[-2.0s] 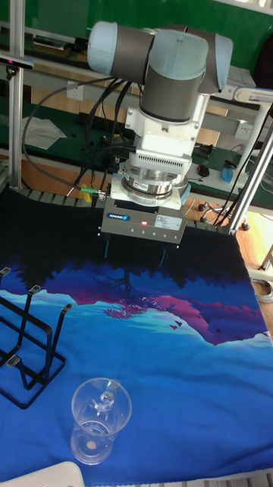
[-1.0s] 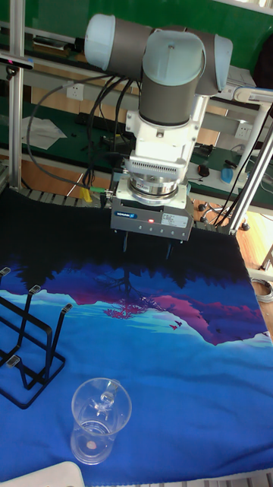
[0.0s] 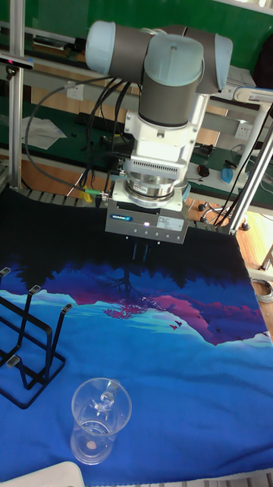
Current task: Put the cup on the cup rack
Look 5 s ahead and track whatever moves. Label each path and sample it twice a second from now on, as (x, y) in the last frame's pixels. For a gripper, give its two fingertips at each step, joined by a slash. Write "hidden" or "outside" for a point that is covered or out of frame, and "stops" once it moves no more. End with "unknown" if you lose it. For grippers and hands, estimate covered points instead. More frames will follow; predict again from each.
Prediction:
robot gripper: (134, 259)/(144, 261) (135, 261)/(139, 262) (133, 262)/(137, 263) (133, 267)/(138, 268) (133, 273)/(138, 274) (135, 280)/(141, 281) (139, 291)/(145, 292) (128, 286)/(134, 288) (124, 287)/(131, 288) (127, 292)/(134, 293) (128, 295)/(135, 296)

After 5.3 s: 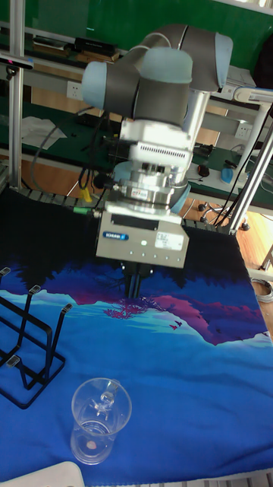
clear plastic cup with handle: (99, 420) (99, 420) (99, 420) (99, 420) (99, 420) (99, 421) (99, 421) (98, 422) (97, 422) (97, 419) (98, 409)
robot gripper: (128, 297)/(136, 298) (116, 319)/(133, 321) (101, 345)/(130, 348) (88, 366)/(127, 371) (91, 378)/(129, 382) (93, 389)/(131, 393) (94, 396)/(130, 400) (94, 397)/(121, 400) (94, 397)/(112, 400) (95, 394)/(109, 396) (96, 385)/(110, 387)

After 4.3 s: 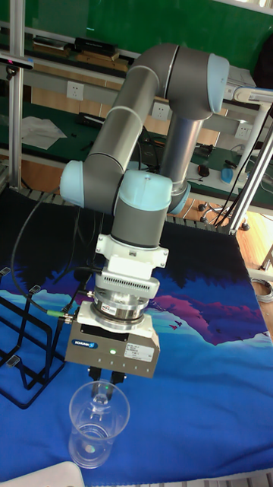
clear plastic cup with handle: (97, 422) (98, 413) (100, 401) (104, 376) (106, 362) (107, 354) (107, 346) (108, 349) (108, 353) (109, 358) (109, 365)
robot gripper: (94, 398)/(108, 400) (95, 389)/(109, 391) (97, 377)/(111, 379) (101, 355)/(114, 357) (103, 342)/(116, 344) (104, 335)/(116, 337) (105, 327)/(117, 330) (104, 329)/(117, 331) (104, 331)/(117, 333) (103, 336)/(116, 338) (103, 343)/(116, 344)

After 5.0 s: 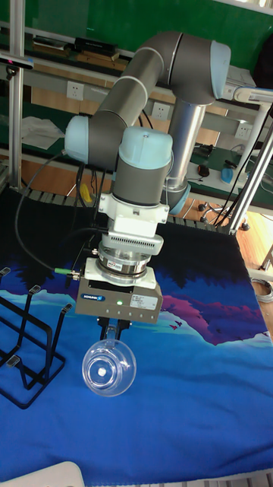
clear plastic cup with handle: (109, 365) (106, 371) (104, 376) (104, 364) (106, 348) (107, 335) (106, 339) stops
robot gripper: (103, 343)/(116, 344) (100, 348)/(114, 349) (97, 353)/(111, 354) (98, 341)/(112, 343) (101, 325)/(114, 327) (103, 314)/(115, 315) (102, 318)/(114, 320) (101, 319)/(116, 321) (100, 318)/(120, 321) (101, 318)/(122, 320) (102, 318)/(124, 320)

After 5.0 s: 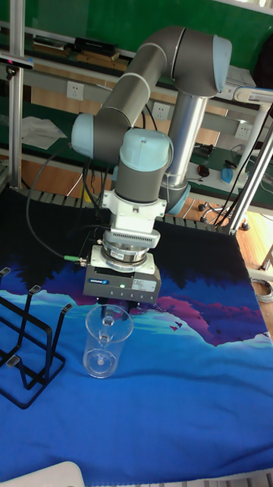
clear plastic cup with handle: (107, 340) (108, 343) (109, 346) (109, 345) (109, 344) (108, 343) stops
robot gripper: (102, 318)/(124, 320) (104, 324)/(126, 326) (105, 331)/(128, 333) (105, 329)/(127, 330) (104, 324)/(126, 326) (99, 310)/(122, 310) (95, 298)/(118, 298) (94, 296)/(117, 297) (94, 293)/(117, 294) (95, 283)/(117, 285) (96, 275)/(118, 277)

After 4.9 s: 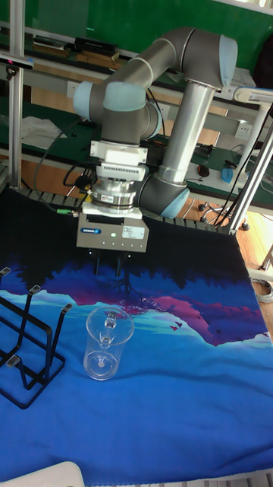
robot gripper: (96, 275)/(118, 277) (97, 275)/(118, 278) (97, 276)/(118, 278) (97, 275)/(118, 277) (96, 271)/(116, 274) (95, 268)/(115, 270) (96, 268)/(115, 270) (99, 271)/(116, 273) (99, 275)/(124, 276) (99, 281)/(128, 282) (99, 288)/(129, 288)

